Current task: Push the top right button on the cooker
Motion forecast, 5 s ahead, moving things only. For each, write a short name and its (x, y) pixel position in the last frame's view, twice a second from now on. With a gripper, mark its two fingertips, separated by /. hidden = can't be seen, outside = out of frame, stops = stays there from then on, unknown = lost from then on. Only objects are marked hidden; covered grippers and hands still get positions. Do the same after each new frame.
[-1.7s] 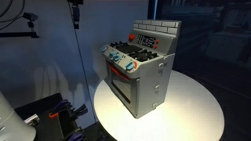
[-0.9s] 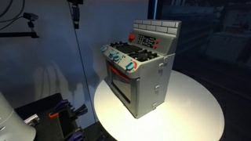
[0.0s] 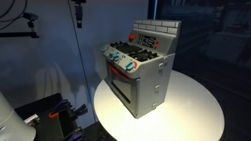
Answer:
gripper: (79, 28)/(79, 25) (89, 26)/(89, 25) (101, 21)/(100, 20) (108, 25)/(108, 23) (114, 30)/(116, 28) (115, 30)/(116, 28) (115, 31)/(116, 28) (120, 32)/(121, 29) (133, 38)/(132, 34) (146, 40)/(144, 35) (148, 38)/(146, 34)

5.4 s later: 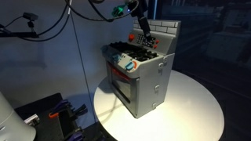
gripper: (150, 41)/(147, 36) (154, 46)/(151, 41) (157, 47)/(154, 42) (159, 48)/(155, 42) (160, 48)/(156, 42) (160, 49)/(157, 43) (160, 49)/(156, 43) (157, 49)/(154, 43) (150, 46)/(148, 41) (138, 43)/(135, 39) (127, 33)/(122, 32)

